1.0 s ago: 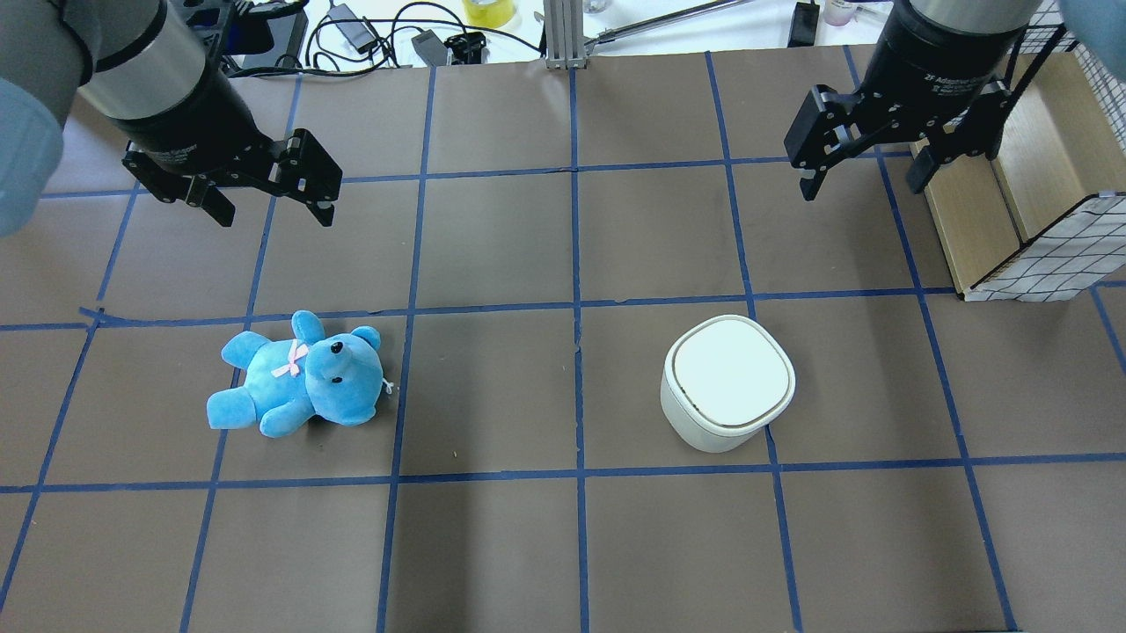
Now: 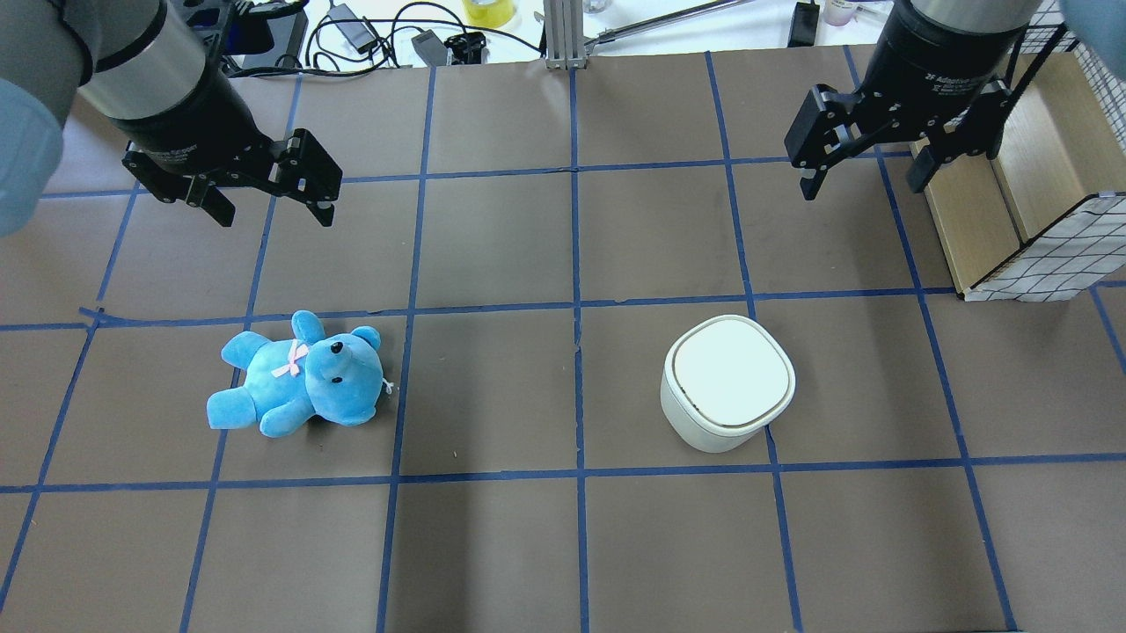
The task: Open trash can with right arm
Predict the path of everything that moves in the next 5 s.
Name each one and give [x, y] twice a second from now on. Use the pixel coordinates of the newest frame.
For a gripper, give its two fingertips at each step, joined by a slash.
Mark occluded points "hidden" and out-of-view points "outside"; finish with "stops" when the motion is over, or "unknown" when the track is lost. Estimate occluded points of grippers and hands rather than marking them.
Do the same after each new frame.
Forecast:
robot's right gripper: [810, 191]/[909, 186] [810, 191]/[909, 186] [808, 191]/[907, 186] [788, 194]/[888, 194] [738, 222]/[810, 225] [752, 296]/[753, 296] [746, 334]/[746, 334] [745, 340]/[746, 340] [746, 341]/[746, 341] [747, 375]/[747, 375] [754, 381]/[754, 381]

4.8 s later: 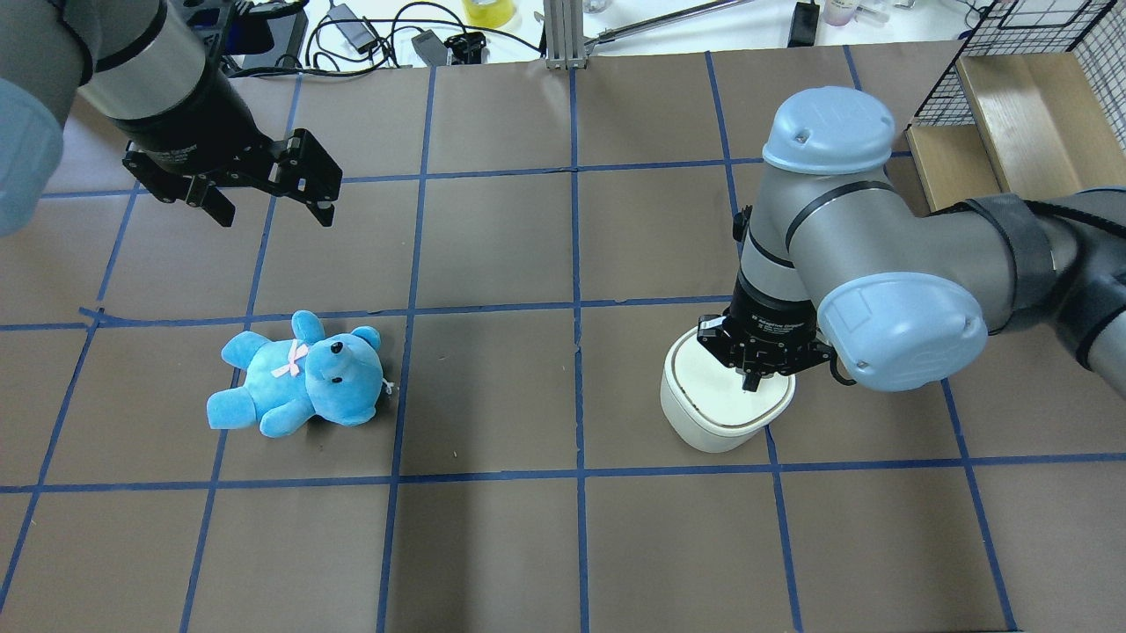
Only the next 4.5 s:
robot's right gripper: [750, 381]/[751, 381] [757, 374]/[757, 374] [755, 370]/[755, 370] [753, 374]/[754, 374] [771, 334]/[771, 334] [800, 278]/[800, 278] [827, 228]/[874, 225] [825, 169]/[924, 149] [800, 167]/[894, 152] [795, 181]/[888, 168]

